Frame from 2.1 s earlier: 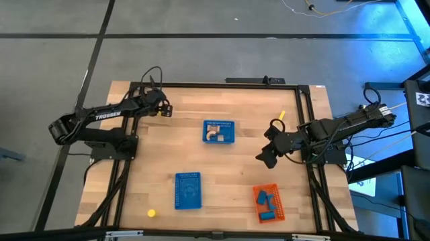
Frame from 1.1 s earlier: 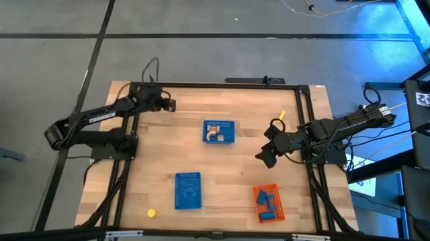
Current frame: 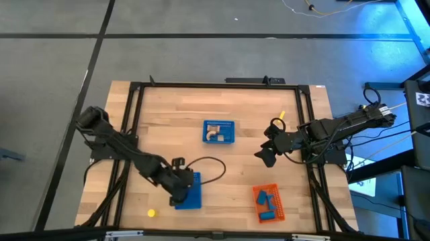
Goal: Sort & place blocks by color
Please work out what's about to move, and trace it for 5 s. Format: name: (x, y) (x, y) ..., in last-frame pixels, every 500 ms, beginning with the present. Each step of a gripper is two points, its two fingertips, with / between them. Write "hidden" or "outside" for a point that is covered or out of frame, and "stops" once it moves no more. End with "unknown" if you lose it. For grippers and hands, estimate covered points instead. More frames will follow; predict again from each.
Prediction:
yellow cylinder block: (152, 213) (152, 213) (152, 213) (152, 213) hidden (168, 193) hidden (189, 191) (186, 192) stops
robot's left gripper: (189, 183)/(189, 188) (190, 180)/(189, 192) (163, 197)/(165, 209) (152, 206)/(153, 219) (155, 205)/(155, 217) (163, 200)/(163, 206) (186, 183)/(186, 188) (188, 176)/(189, 190) (201, 115)/(208, 128) (193, 78)/(199, 88) (196, 91)/(200, 101)
robot's right gripper: (255, 155)/(261, 147) (255, 155)/(261, 147) (255, 155)/(261, 147) (254, 154)/(261, 147) (254, 152)/(261, 145) (254, 152)/(261, 145) (254, 152)/(261, 145) (254, 152)/(261, 145) (268, 119)/(280, 118) (276, 116)/(284, 121) (277, 120)/(285, 125)

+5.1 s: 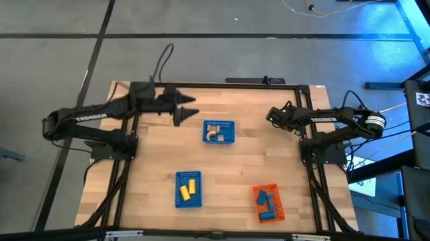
flat yellow rectangular block: hidden hidden (209, 157) (190, 188) (192, 193) stops
robot's left gripper: (196, 98)/(199, 109) (181, 112)/(181, 113) (181, 115)/(181, 115) (181, 122)/(181, 122) (181, 128)/(181, 128) (181, 124)/(181, 124) (180, 120)/(180, 120) (180, 122)/(180, 122) (172, 127)/(172, 127) (169, 130)/(169, 130) (170, 132)/(170, 132)
robot's right gripper: (278, 121)/(284, 125) (258, 119)/(260, 120) (214, 170)/(215, 169) (197, 195)/(198, 193) (196, 196)/(201, 189) (231, 184)/(235, 174) (253, 177)/(254, 169) (261, 148)/(261, 148) (263, 145)/(263, 145) (263, 145)/(263, 145) (268, 141)/(268, 141)

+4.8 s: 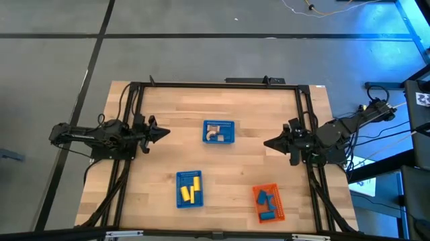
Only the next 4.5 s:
robot's right gripper: (264, 144)/(264, 144) (280, 129)/(280, 129) (280, 138)/(280, 138) (272, 132)/(272, 132) (270, 138)/(270, 137) stops

